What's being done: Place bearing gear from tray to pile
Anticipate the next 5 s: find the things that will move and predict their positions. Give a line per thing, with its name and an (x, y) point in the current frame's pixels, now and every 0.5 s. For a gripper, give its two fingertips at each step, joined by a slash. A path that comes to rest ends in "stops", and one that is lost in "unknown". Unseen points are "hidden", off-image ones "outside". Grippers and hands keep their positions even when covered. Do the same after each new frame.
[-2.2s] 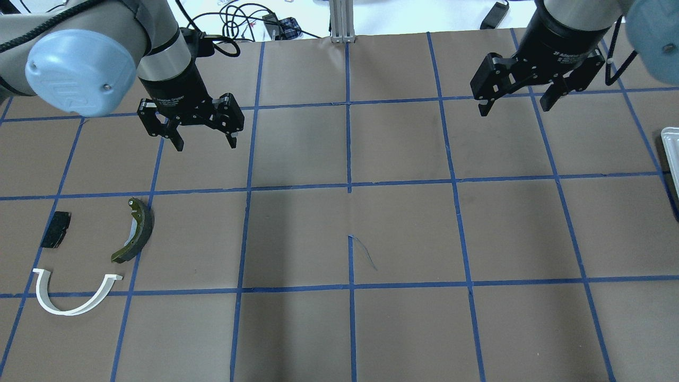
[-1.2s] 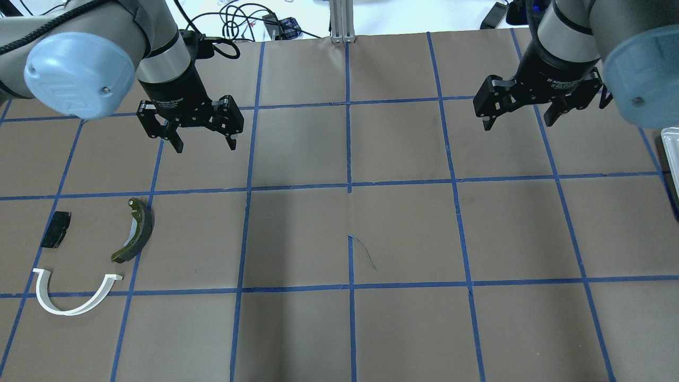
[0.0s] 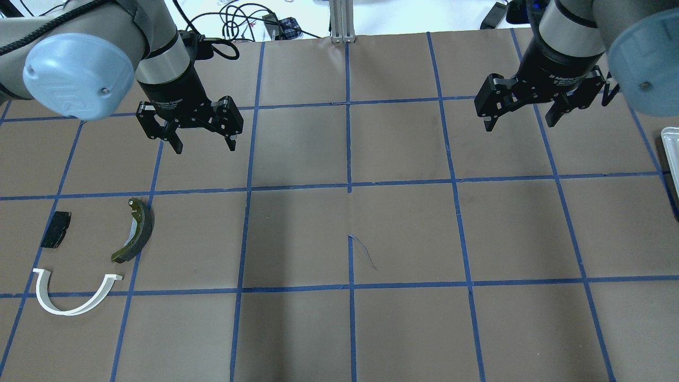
robot's left gripper: (183, 150)/(232, 147) (183, 150)/(232, 147) (183, 150)/(231, 147) (182, 151)/(231, 148) (182, 154)/(231, 151) (182, 154)/(231, 151) (183, 153)/(231, 151) (199, 145)/(246, 141) (200, 131)/(248, 126) stops
robot's right gripper: (490, 126)/(547, 122) (528, 117)/(583, 113) (601, 119)/(651, 109) (663, 135)/outside outside outside outside outside outside outside (583, 125)/(592, 121)

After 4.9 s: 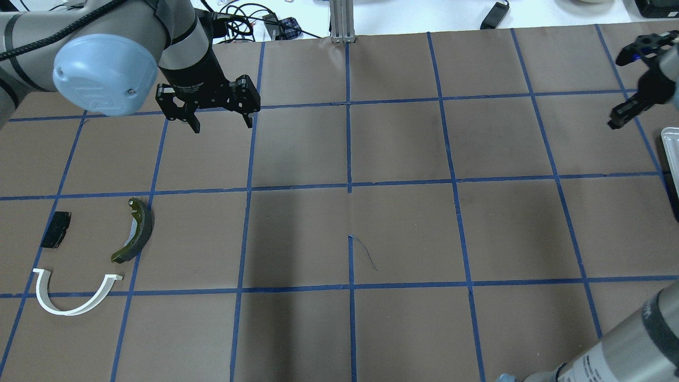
small black bearing gear: (613, 124) (490, 152) (375, 179) (339, 199) stops
robot's left gripper: (201, 129)/(249, 124) (201, 135)/(248, 131) (201, 140)/(248, 135) (201, 154)/(249, 149) (201, 170)/(249, 167) (202, 171)/(249, 168) (202, 176)/(249, 173) (208, 178)/(252, 176) (202, 155)/(246, 153) (202, 143)/(250, 141) (287, 162)/(330, 155)
robot's right gripper: (618, 123)/(626, 119) (478, 141)/(488, 139) (370, 179)/(381, 180) (338, 193)/(350, 194) (392, 150)/(427, 148) (531, 124)/(573, 119) (659, 150)/outside outside outside outside outside

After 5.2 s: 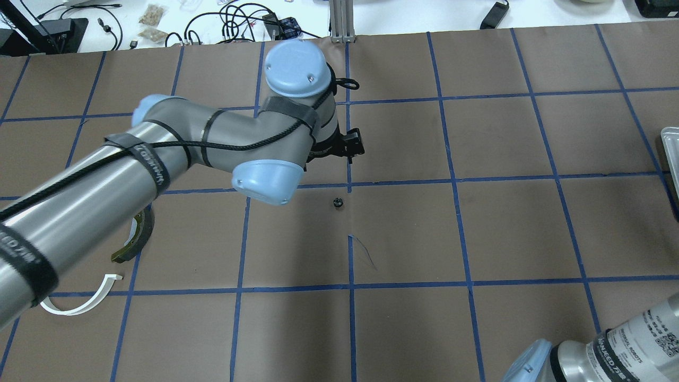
small black bearing gear: (337, 203) (337, 203) hidden hidden hidden hidden hidden (269, 137) (194, 159) (114, 182) (77, 208)
small black bearing gear: hidden hidden hidden hidden (664, 138) (647, 140) (610, 144) (564, 150) (472, 169) (377, 189) (323, 207)
robot's left gripper: (307, 168)/(348, 160) (327, 189)/(364, 184) (327, 196)/(364, 193) (325, 201)/(360, 198) (333, 203)/(352, 201) (335, 203)/(350, 202) (333, 190)/(343, 189) (271, 141)/(283, 141) (172, 135)/(184, 137) (89, 169)/(99, 171) (68, 208)/(76, 211)
robot's right gripper: outside outside outside outside outside (645, 136)/(655, 134) (632, 138)/(642, 136) (566, 147)/(576, 146) (454, 150)/(464, 150) (360, 175)/(370, 177) (321, 207)/(330, 209)

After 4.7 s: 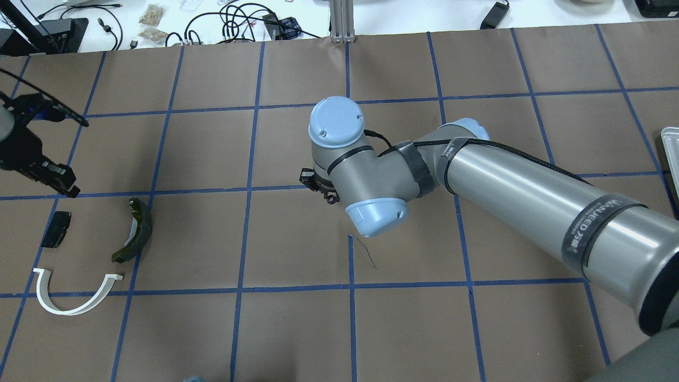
small black bearing gear: (74, 193) (85, 214) (102, 227) hidden hidden hidden hidden hidden hidden (105, 229) (105, 229)
small black bearing gear: (331, 198) (322, 210) (319, 216) (318, 216) (318, 216) (318, 216) (318, 216) (317, 216) (314, 207) (268, 173) (150, 162)
robot's left gripper: (68, 191)/(77, 193) (73, 214)/(81, 216) (65, 207)/(89, 214) (111, 186)/(153, 191) (235, 197)/(277, 192) (287, 204)/(325, 200) (296, 212)/(333, 209) (302, 213)/(329, 211) (310, 206)/(319, 205) (266, 170)/(276, 171) (147, 158)/(158, 159)
robot's right gripper: (330, 195)/(340, 197) (318, 202)/(337, 207) (349, 148)/(389, 156) (444, 98)/(492, 102) (474, 98)/(531, 95) (479, 99)/(539, 95) (481, 105)/(540, 102) (489, 86)/(550, 82) (487, 79)/(548, 75) (481, 88)/(541, 84) (480, 104)/(538, 97)

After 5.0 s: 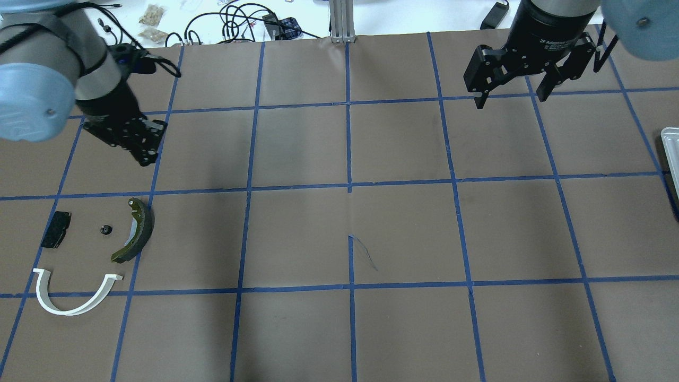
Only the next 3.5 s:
small black bearing gear: (146, 161) (84, 209) (87, 233) (105, 245) stops
robot's left gripper: (143, 159)/(154, 160) (72, 205)/(81, 208) (82, 229)/(90, 231) (75, 227)/(93, 232) (68, 204)/(106, 213) (142, 151)/(190, 147) (180, 129)/(231, 124) (177, 115)/(230, 108)

